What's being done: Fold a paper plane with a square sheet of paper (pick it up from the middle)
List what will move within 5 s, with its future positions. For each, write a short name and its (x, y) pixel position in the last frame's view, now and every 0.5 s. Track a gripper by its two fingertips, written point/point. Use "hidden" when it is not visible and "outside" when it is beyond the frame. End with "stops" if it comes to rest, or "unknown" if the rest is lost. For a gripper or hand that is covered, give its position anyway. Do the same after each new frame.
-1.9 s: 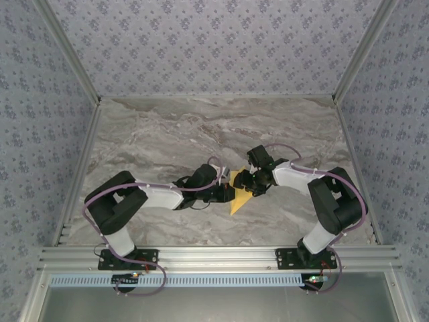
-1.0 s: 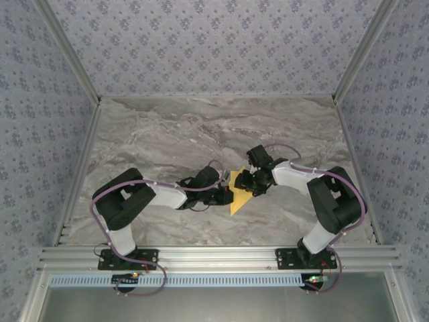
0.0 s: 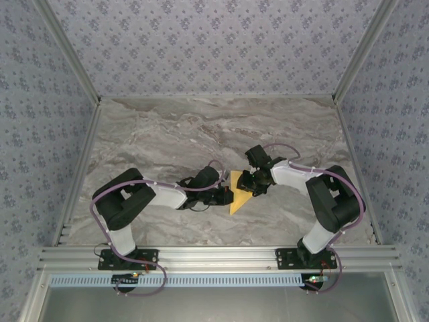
robot's right gripper: (241, 190)/(248, 192) (241, 190)/(248, 193) (241, 191)/(248, 193) (241, 190)/(248, 193) (240, 190)/(248, 193) (240, 190)/(248, 193) (241, 190)/(248, 193) (246, 188)/(254, 191) (240, 190)/(240, 190) stops

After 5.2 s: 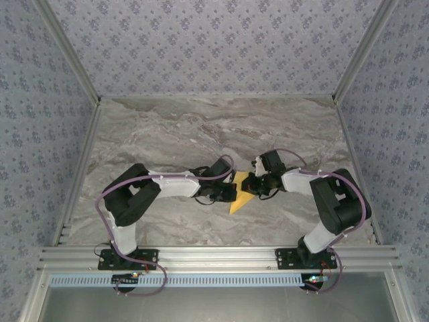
robot's left gripper: (233, 199)/(233, 199) (233, 199)/(233, 199) (233, 199)/(233, 199) (233, 198)/(234, 198) (232, 197)/(233, 197) (231, 198)/(231, 198) (233, 195)/(235, 195) (230, 202)/(232, 201) (230, 204)/(235, 203) (229, 205)/(235, 204) (231, 209)/(237, 208)
robot's right gripper: (242, 189)/(242, 189) (248, 176)/(248, 176) (243, 183)/(243, 183) (255, 169)/(255, 169) (252, 168)/(252, 168) (240, 188)/(240, 188) stops

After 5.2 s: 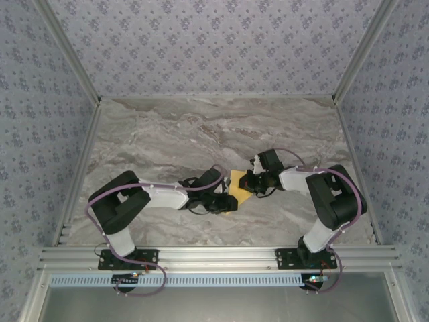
robot's left gripper: (231, 210)/(237, 209) (232, 211)/(238, 209) (232, 201)/(236, 200) (232, 205)/(234, 204) (232, 208)/(233, 208) (230, 199)/(231, 199) (227, 206)/(228, 206) stops
robot's right gripper: (239, 187)/(239, 187) (239, 187)/(239, 187) (238, 187)/(238, 187) (238, 187)/(238, 187) (238, 187)/(238, 187) (238, 187)/(238, 187) (237, 187)/(237, 187) (233, 189)/(233, 189) (230, 197)/(230, 197) (238, 185)/(238, 185) (255, 164)/(255, 164)

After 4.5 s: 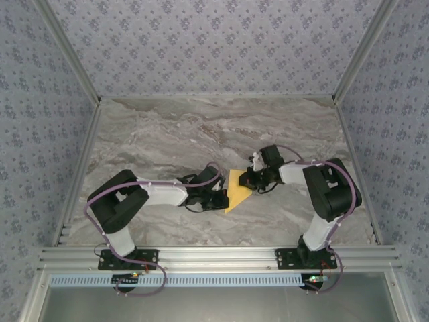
robot's left gripper: (226, 207)/(227, 207) (226, 207)/(226, 207) (223, 198)/(231, 198) (200, 175)/(222, 174) (177, 181)/(197, 174) (181, 182)/(200, 175) (216, 187)/(224, 184) (232, 186)/(232, 186) (227, 190)/(228, 189) stops
robot's right gripper: (238, 184)/(238, 184) (255, 164)/(255, 164) (248, 174)/(259, 178) (246, 178)/(263, 188) (238, 177)/(253, 189) (236, 180)/(245, 187) (235, 177)/(244, 184) (237, 179)/(244, 185) (238, 181)/(244, 185) (238, 178)/(243, 182) (239, 177)/(244, 181)

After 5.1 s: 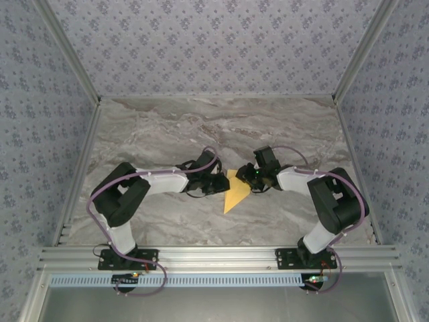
yellow folded paper: (237, 187) (235, 187) (235, 174) (235, 158) (230, 152) (231, 155) (217, 159) (197, 164) (202, 170) (205, 172) (205, 173)
robot's left gripper: (225, 189)/(228, 188) (219, 189)/(223, 188) (201, 184)/(216, 178) (211, 176)/(223, 166) (228, 172)/(235, 163) (229, 166)/(231, 163) (216, 167)/(218, 167) (188, 169)/(191, 170) (197, 176)/(210, 180) (198, 166)/(221, 165) (162, 171)/(182, 160)
robot's right gripper: (237, 177)/(243, 181) (231, 179)/(236, 183) (232, 182)/(233, 183) (232, 152)/(232, 153) (228, 147)/(229, 148) (229, 148)/(229, 150) (240, 154)/(251, 164) (254, 167)/(271, 176) (260, 176)/(278, 186) (259, 177)/(277, 186) (220, 182)/(239, 184)

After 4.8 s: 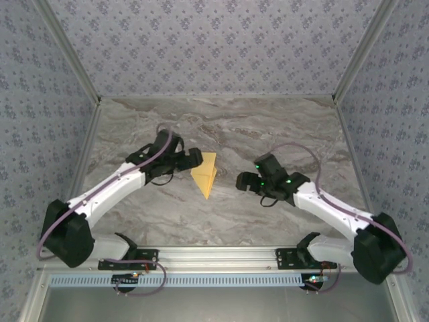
yellow folded paper: (205, 172) (205, 173) (206, 175) (217, 182) (222, 183) (222, 183) stops
robot's left gripper: (176, 164)/(198, 158) (155, 178)/(174, 165) (154, 180)/(172, 166) (156, 180)/(174, 166) (164, 182)/(181, 169) (174, 183)/(191, 170) (184, 186)/(201, 174) (194, 191)/(210, 180) (209, 193)/(217, 187) (213, 191)/(219, 186) (212, 190)/(218, 185)
robot's right gripper: (240, 183)/(260, 188) (199, 180)/(210, 181) (195, 178)/(204, 178) (210, 191)/(218, 188) (213, 183)/(227, 181) (218, 187)/(229, 188) (220, 189)/(230, 191) (226, 189)/(234, 191) stops

